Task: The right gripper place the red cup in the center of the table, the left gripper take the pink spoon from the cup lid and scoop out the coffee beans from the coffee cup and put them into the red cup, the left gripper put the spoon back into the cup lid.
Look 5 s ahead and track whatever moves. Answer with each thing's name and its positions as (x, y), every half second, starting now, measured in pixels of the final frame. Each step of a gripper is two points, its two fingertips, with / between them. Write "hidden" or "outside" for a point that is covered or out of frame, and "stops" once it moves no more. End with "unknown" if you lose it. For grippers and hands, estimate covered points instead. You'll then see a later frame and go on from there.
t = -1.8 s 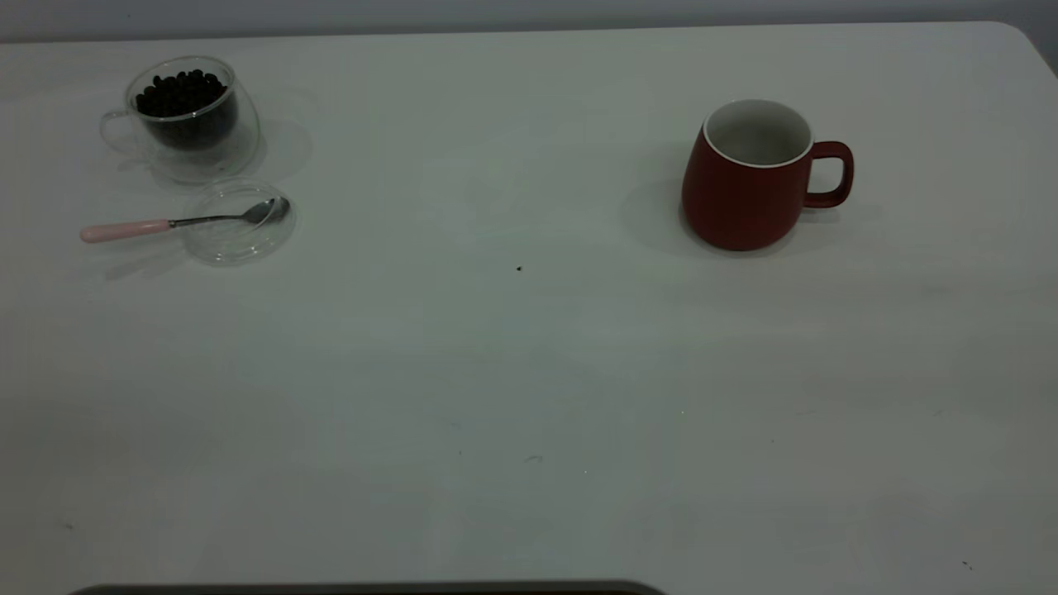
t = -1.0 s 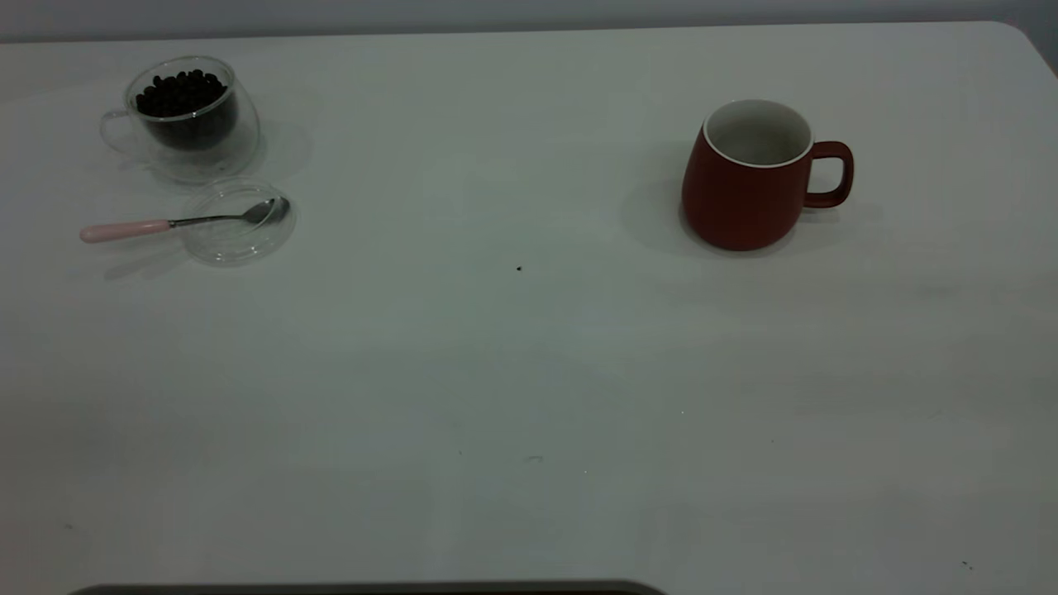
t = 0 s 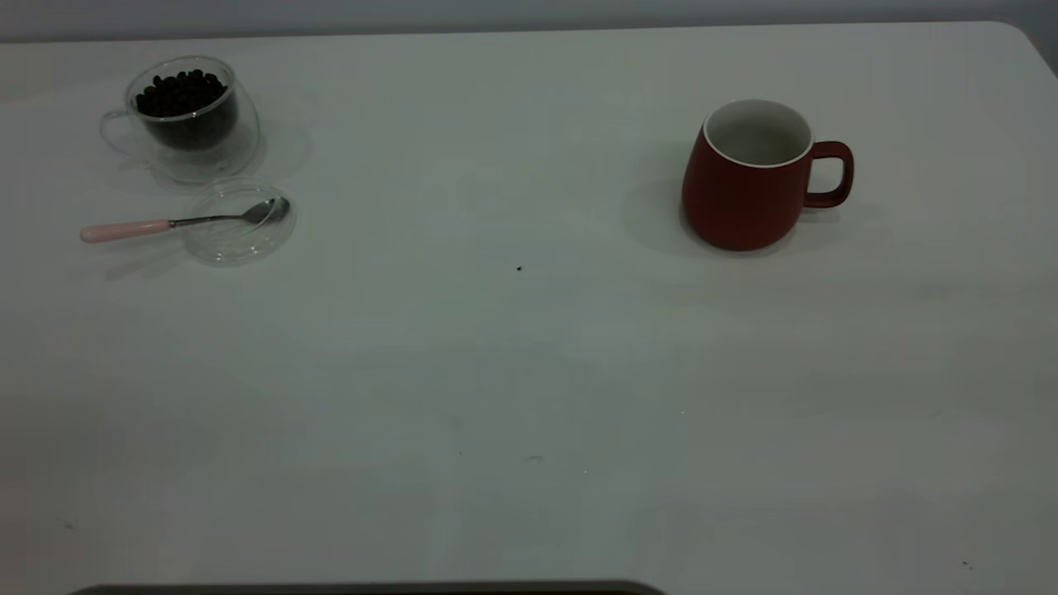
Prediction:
red cup: (756, 175) (756, 175) (756, 175) (756, 175) (730, 167) (626, 164) (517, 170) (494, 175) stops
robot's right gripper: outside outside (1007, 12)/outside (895, 142)/(907, 91) (822, 187)/(828, 137) (681, 191)/(689, 142) (547, 186)/(556, 137) (678, 63)/(723, 59) outside outside outside

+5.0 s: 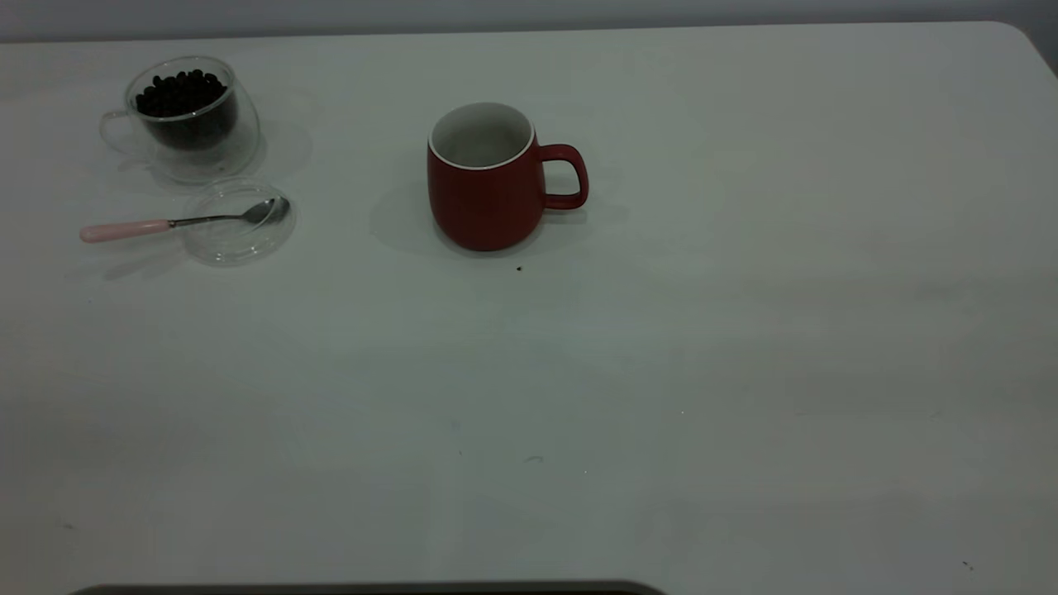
robot's left gripper: outside outside outside outside outside outside outside (51, 283)/(83, 238) (113, 290)/(140, 245) (131, 297)/(154, 250) (135, 279)/(150, 248)

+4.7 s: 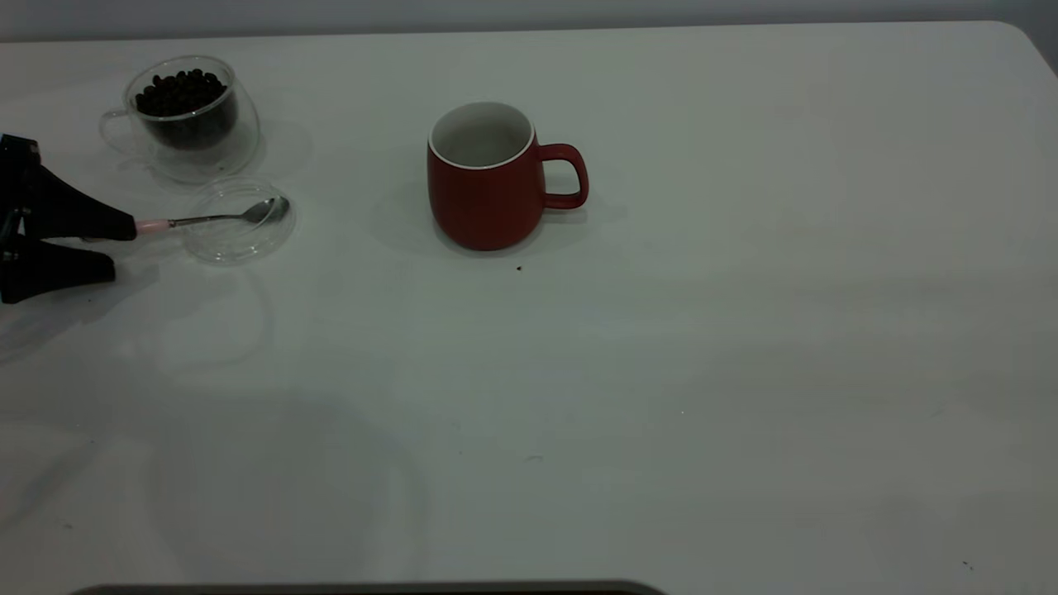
pink-handled spoon: (185, 221) (184, 217) (183, 212) (175, 187) (160, 136) hidden (36, 61) (70, 79) (118, 105) (122, 105) (113, 93)
robot's left gripper: (134, 293)/(153, 253) (135, 278)/(149, 246) (141, 260)/(147, 246) (119, 256)/(124, 245) (98, 201)/(100, 189) outside outside (54, 114)/(57, 105) (78, 146)/(79, 135) (79, 142)/(80, 130) (54, 128)/(54, 114)

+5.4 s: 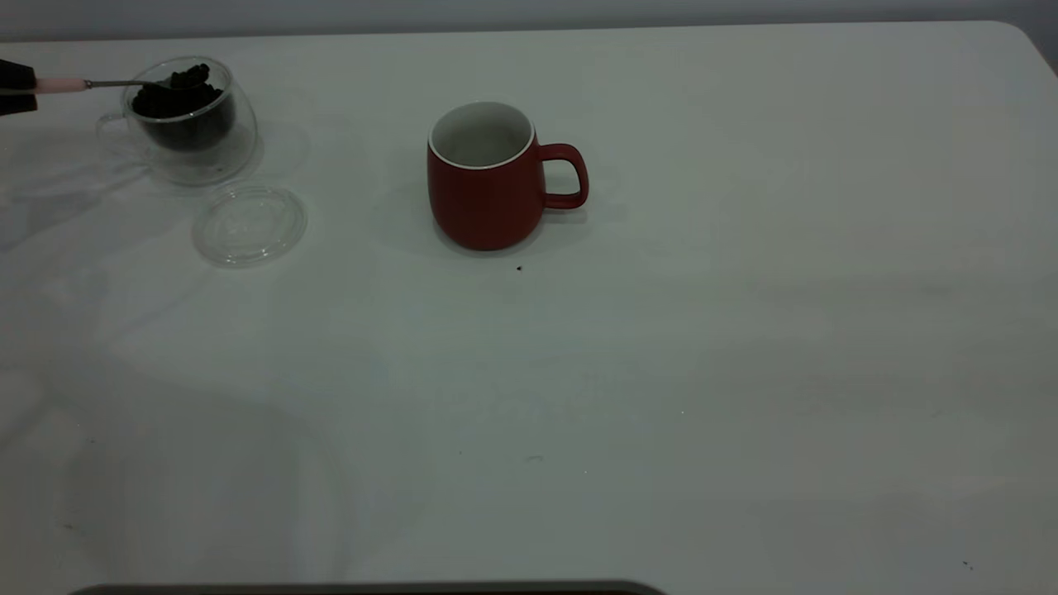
pink-handled spoon: (104, 83) (125, 78) (185, 64) (268, 69) (332, 73) (370, 75) (383, 84) (382, 94) (378, 89) (360, 69) (305, 24)
spoonful of coffee beans: (190, 76) (211, 71) (269, 59) (351, 69) (416, 78) (455, 86) (470, 100) (472, 116) (468, 122) hidden hidden
robot's left gripper: (54, 123)/(54, 109) (56, 122)/(56, 108) (138, 99)/(138, 85) (239, 100)/(240, 86) (274, 79)/(276, 65) (324, 82)/(327, 68) (326, 114)/(330, 102) (327, 111)/(329, 104) (321, 97)/(323, 91) (302, 76)/(304, 71) (265, 25)/(267, 18)

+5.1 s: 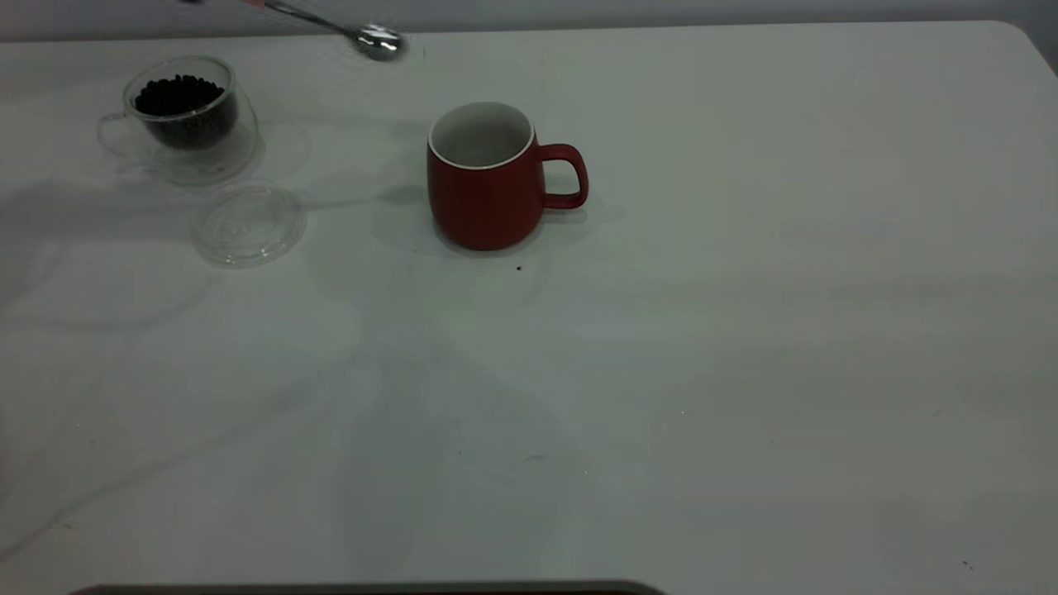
pink-handled spoon: (289, 12) (88, 84) (128, 158) (162, 213) (168, 211) (170, 205) (181, 209) (198, 219) stops
robot's left gripper: (207, 4)/outside (3, 99)/(6, 88) (58, 187)/(62, 177) (109, 247)/(113, 237) (115, 229)/(118, 220) (117, 240)/(126, 218) (114, 243)/(126, 215) (92, 241)/(109, 205) outside outside outside

